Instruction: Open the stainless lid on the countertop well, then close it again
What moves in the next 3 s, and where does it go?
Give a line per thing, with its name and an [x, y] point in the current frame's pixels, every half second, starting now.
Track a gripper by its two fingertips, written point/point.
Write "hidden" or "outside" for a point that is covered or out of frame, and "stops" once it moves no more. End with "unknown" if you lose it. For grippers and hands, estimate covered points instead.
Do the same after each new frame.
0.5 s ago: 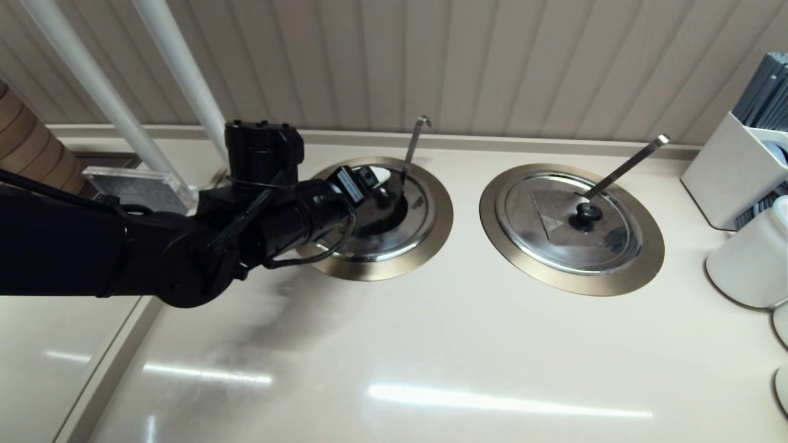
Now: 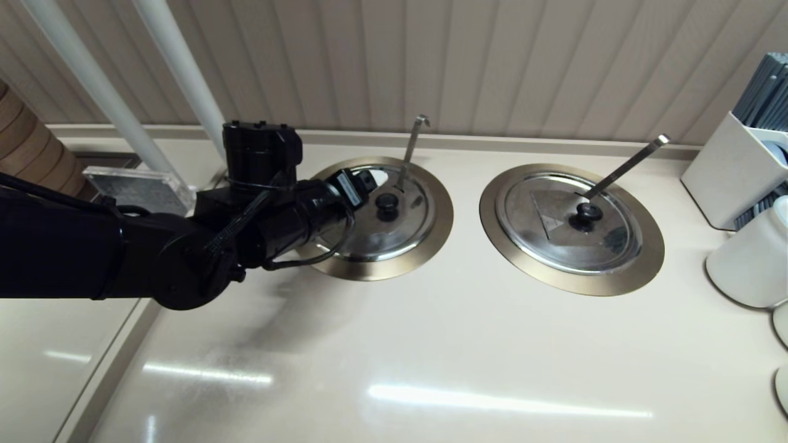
robot's left gripper: [339, 206]/[387, 174] [320, 227]/[349, 224] [273, 210]/[276, 210] outside outside outside outside

